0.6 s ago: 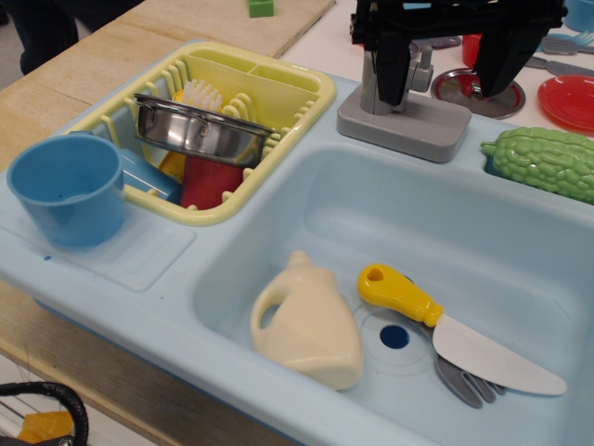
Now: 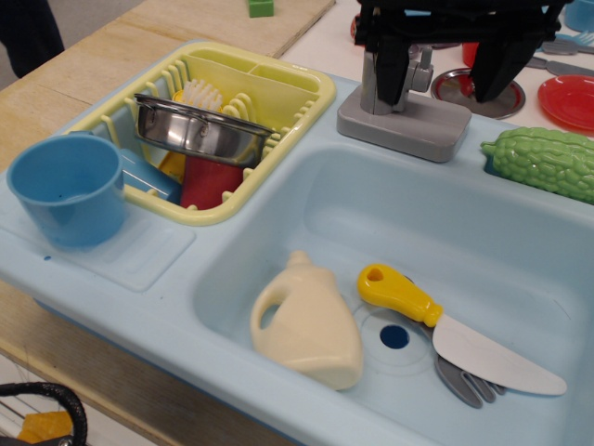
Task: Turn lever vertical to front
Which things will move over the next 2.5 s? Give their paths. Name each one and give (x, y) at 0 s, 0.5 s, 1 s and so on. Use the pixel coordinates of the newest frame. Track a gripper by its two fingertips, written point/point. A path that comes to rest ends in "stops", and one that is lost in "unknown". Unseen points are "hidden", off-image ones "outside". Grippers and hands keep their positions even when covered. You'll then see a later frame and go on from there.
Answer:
black robot gripper: (389, 105)/(483, 101) (392, 90)/(481, 87) (413, 79)/(499, 78) (417, 76)/(468, 76) (415, 83)/(442, 83) (409, 98)/(430, 97)

